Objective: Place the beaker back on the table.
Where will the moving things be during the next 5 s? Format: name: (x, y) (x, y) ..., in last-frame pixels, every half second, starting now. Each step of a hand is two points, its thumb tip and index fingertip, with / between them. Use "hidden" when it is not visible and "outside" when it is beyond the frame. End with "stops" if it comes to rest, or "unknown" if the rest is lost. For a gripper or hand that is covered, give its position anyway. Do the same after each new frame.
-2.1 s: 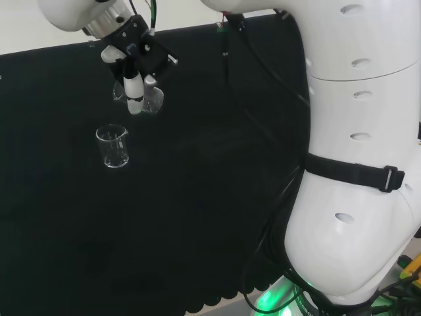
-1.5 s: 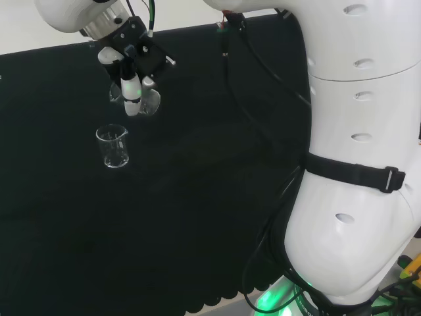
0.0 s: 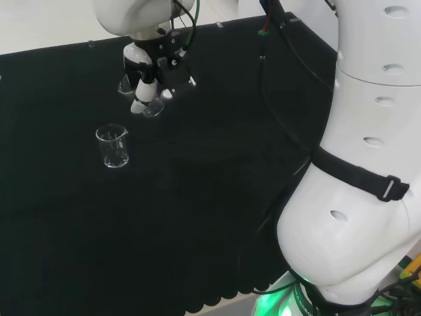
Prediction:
clear glass beaker: (141, 96) (143, 98) (147, 101) (148, 108) (148, 115) (148, 118) (148, 121) (150, 124) (151, 127) stops
black and white robot hand: (135, 111)/(137, 85) (136, 113)/(139, 88) (137, 115)/(143, 92) (140, 121)/(146, 99) (141, 127)/(147, 106) (140, 130)/(146, 109) (141, 133)/(147, 112) (143, 136)/(149, 115) (145, 139)/(151, 118) (144, 141)/(150, 120) (143, 142)/(149, 121)

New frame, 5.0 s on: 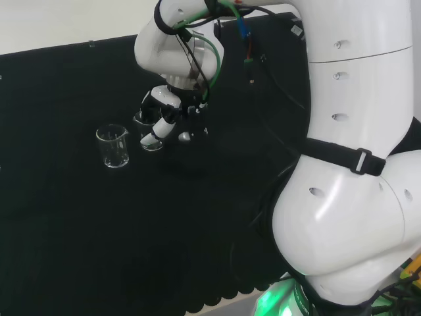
black and white robot hand: (143, 142)/(149, 121) (144, 144)/(150, 122) (147, 142)/(148, 120) (147, 140)/(145, 119) (145, 140)/(145, 119) (145, 139)/(146, 120) (145, 139)/(145, 122) (147, 141)/(144, 123) (147, 144)/(142, 125) stops

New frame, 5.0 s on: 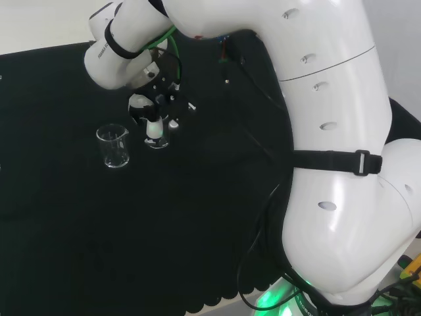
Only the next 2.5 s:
black and white robot hand: (147, 141)/(140, 124) (147, 140)/(141, 123) (147, 138)/(140, 120) (149, 128)/(143, 108) (157, 114)/(153, 91) (169, 102)/(168, 78)

